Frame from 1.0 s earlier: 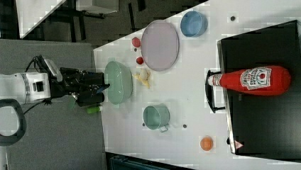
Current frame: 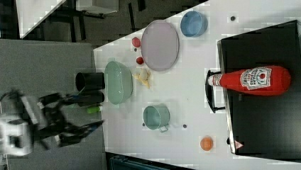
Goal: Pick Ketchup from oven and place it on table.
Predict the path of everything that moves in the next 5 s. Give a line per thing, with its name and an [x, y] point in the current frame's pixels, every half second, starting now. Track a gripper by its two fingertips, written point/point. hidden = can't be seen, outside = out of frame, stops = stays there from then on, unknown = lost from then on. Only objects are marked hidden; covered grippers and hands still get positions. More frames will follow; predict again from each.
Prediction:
red ketchup bottle: [253, 81] [253, 81] [253, 81] [252, 82] [251, 84] [248, 85] [238, 85] [197, 84] [152, 80] [110, 76] [138, 88]
black robot gripper: [84, 97]/[103, 121] [141, 86]/[157, 115] [198, 75]/[210, 110] [234, 69]/[243, 105] [243, 71]/[248, 103] [247, 73]/[251, 100] [236, 73]/[241, 100] [199, 71]/[205, 97] [152, 68]/[163, 88] [108, 66]/[124, 79] [135, 79]/[148, 93]

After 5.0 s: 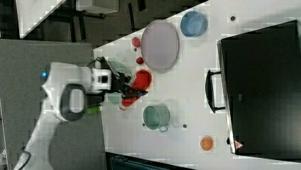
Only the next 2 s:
red ketchup bottle: [137, 88] [154, 91] [171, 93] [186, 96] [186, 96]
black robot gripper: [134, 79]/[148, 93] [144, 82]/[156, 96] [155, 85]/[165, 100] [157, 87]/[166, 102] [106, 83]/[119, 94]

